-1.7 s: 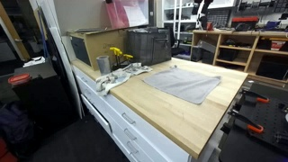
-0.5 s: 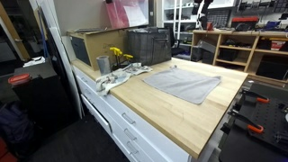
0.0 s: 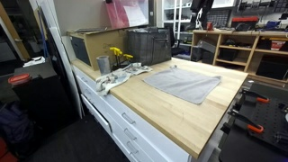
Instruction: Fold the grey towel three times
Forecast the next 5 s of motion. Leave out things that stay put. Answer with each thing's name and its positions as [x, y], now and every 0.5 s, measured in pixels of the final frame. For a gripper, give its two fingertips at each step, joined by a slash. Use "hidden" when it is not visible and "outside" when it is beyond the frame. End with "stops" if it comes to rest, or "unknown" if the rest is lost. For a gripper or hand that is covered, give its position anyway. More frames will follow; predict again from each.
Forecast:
gripper: [201, 22]/[193, 23] [195, 44]/[186, 47] [188, 62]/[179, 67] [172, 63]/[163, 67] [172, 63]/[163, 67] [176, 66]/[166, 70] [165, 71]/[156, 75] [159, 72]/[150, 77] [154, 74]/[145, 77] [151, 76]/[142, 80] [149, 78]/[144, 81]

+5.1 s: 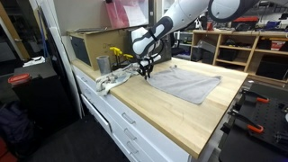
grey towel: [184, 84] [185, 84] [187, 84] [190, 84] [192, 84] [195, 84] [197, 83] stops
gripper: [149, 78]/[146, 80] [155, 76]/[155, 76] [165, 73]/[164, 73] [180, 70]/[179, 70] [196, 70]/[195, 71] [206, 71]/[205, 72] [212, 70]/[211, 70] [218, 73]/[217, 74] [221, 73]/[214, 75] [210, 66]/[196, 70] [194, 75]/[182, 79]

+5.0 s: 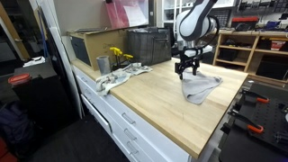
grey towel: [198, 84] [198, 84] [198, 84] [198, 84] [198, 84] [198, 82] [198, 79] [196, 78] [195, 76] [194, 73] [195, 73]
gripper: [194, 75]/[182, 79] [191, 86]/[181, 91] [195, 92]/[186, 99] [196, 96]/[188, 102] [196, 97]/[192, 100] [192, 93]/[192, 93] [188, 80]/[187, 80] [185, 73]/[184, 73] [180, 68]/[180, 68] [181, 62]/[180, 62] [183, 60]/[183, 60]

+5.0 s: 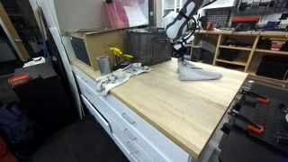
gripper: [183, 60]/[183, 60] [187, 58]/[183, 60] [187, 55]/[178, 61] [186, 63]/[175, 68] [193, 67]/[182, 71] [204, 69]/[191, 70] [212, 70]/[199, 69] [218, 74]/[204, 73] [219, 74]/[205, 73] [214, 73]/[201, 72] [219, 73]/[205, 72]

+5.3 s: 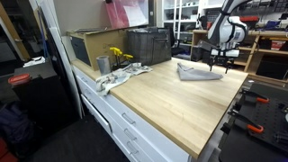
grey towel: [196, 74] [196, 74] [196, 74] [196, 74] [196, 74] [195, 73] [193, 73] [192, 71] [189, 69] [187, 67] [186, 68]
gripper: [226, 73]/[212, 71] [225, 77]/[212, 73] [223, 81]/[210, 76] [218, 80]/[211, 77] [214, 78]/[213, 77] [214, 78]/[213, 77] [207, 71]/[206, 71] [199, 66]/[198, 65] [188, 62]/[187, 61] [180, 60]/[179, 59] [181, 59]/[179, 59]

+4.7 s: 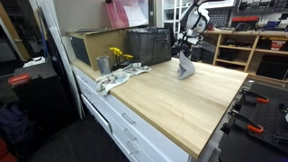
gripper: [180, 59]/[179, 59] [182, 60]/[179, 59] [187, 59]/[179, 55] [189, 61]/[179, 58] [201, 65]/[189, 63] [202, 64]/[192, 66] [197, 64]/[191, 69] [189, 64]/[186, 69] [187, 71]/[183, 76] [188, 72]/[183, 77] [193, 64]/[187, 68]

